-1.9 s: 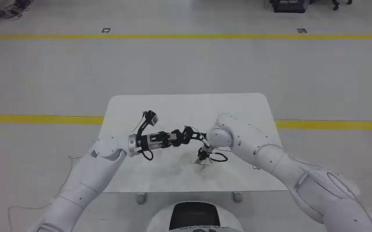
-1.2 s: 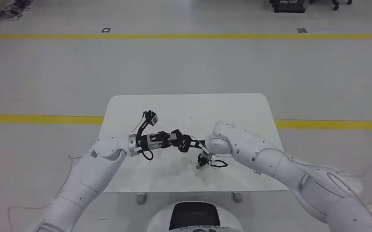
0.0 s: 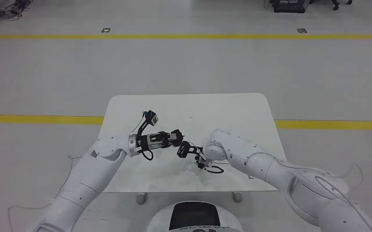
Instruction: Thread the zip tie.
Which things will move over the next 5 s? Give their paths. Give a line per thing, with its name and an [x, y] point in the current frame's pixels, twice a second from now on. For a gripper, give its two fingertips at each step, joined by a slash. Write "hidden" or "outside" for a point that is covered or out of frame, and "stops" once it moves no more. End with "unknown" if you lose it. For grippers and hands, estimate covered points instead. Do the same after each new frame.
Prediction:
black zip tie: [201, 164] [201, 164] [201, 164] [201, 164] [201, 163] [200, 159] [199, 153] [197, 147] [196, 141] [199, 138] [203, 136]
robot's right gripper: [198, 165]/[199, 161] [199, 164]/[200, 162] [199, 164]/[200, 162] [199, 165]/[200, 162] [200, 164]/[200, 163] [201, 160]/[202, 159] [199, 152]/[199, 151] [198, 149]/[198, 148] [194, 141]/[194, 141] [200, 136]/[200, 135] [202, 135]/[202, 135]

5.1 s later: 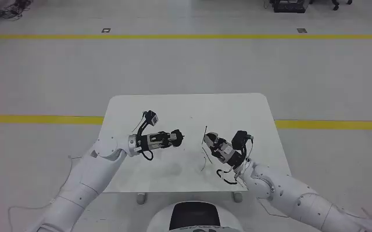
black zip tie: [204, 135] [212, 133] [211, 135] [207, 136] [204, 136] [200, 136] [198, 135] stops
black zip tie: [177, 137] [178, 138] [184, 145] stops
robot's left gripper: [182, 136]/[182, 136] [182, 136]/[182, 136] [189, 145]/[189, 145] stops
robot's right gripper: [204, 136]/[204, 136] [212, 134]/[212, 134] [210, 136]/[210, 136] [207, 136]/[207, 136] [206, 136]/[207, 136] [199, 135]/[199, 135] [198, 135]/[198, 135] stops

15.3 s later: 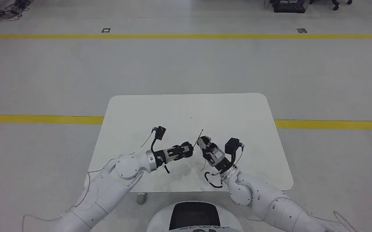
black zip tie: [198, 138] [195, 140] [195, 140] [195, 141] [193, 140] [189, 136] [184, 133] [183, 130] [183, 132] [190, 139] [194, 137]
black zip tie: [188, 148] [188, 148] [187, 148] [187, 147] [185, 145] [182, 142] [177, 139] [176, 137] [176, 138] [183, 144] [188, 144]
robot's left gripper: [192, 147]/[192, 147] [192, 148]/[193, 148] [191, 146]/[191, 146] [191, 146]/[191, 146] [189, 143]/[189, 143] [188, 140]/[188, 140] [181, 137]/[181, 137] [181, 135]/[181, 135] [181, 136]/[181, 136] [188, 142]/[187, 142] [192, 143]/[192, 143]
robot's right gripper: [198, 138]/[198, 138] [195, 140]/[195, 140] [196, 140]/[196, 140] [195, 142]/[195, 141] [195, 149]/[207, 139] [194, 151]/[208, 141] [199, 146]/[208, 142] [215, 136]/[213, 147] [230, 144]/[215, 156] [231, 143]/[213, 157] [223, 138]/[203, 156]

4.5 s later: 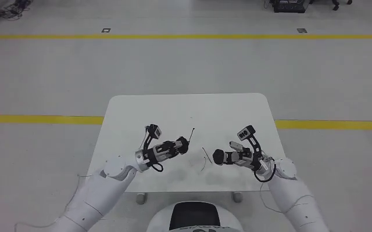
black zip tie: [190, 139] [194, 137] [196, 136] [197, 135] [197, 136] [196, 139] [197, 141] [199, 143] [201, 144] stops
black zip tie: [183, 144] [188, 144] [190, 144] [192, 143] stops
robot's left gripper: [188, 142]/[187, 142] [192, 143]/[192, 143] [196, 141]/[196, 141] [196, 142]/[196, 142] stops
robot's right gripper: [231, 143]/[213, 157] [223, 138]/[203, 156] [221, 138]/[198, 156] [216, 136]/[195, 153] [207, 139]/[196, 149] [206, 140]/[197, 147] [202, 143]/[202, 144] [203, 144]/[202, 144] [205, 143]/[205, 143] stops

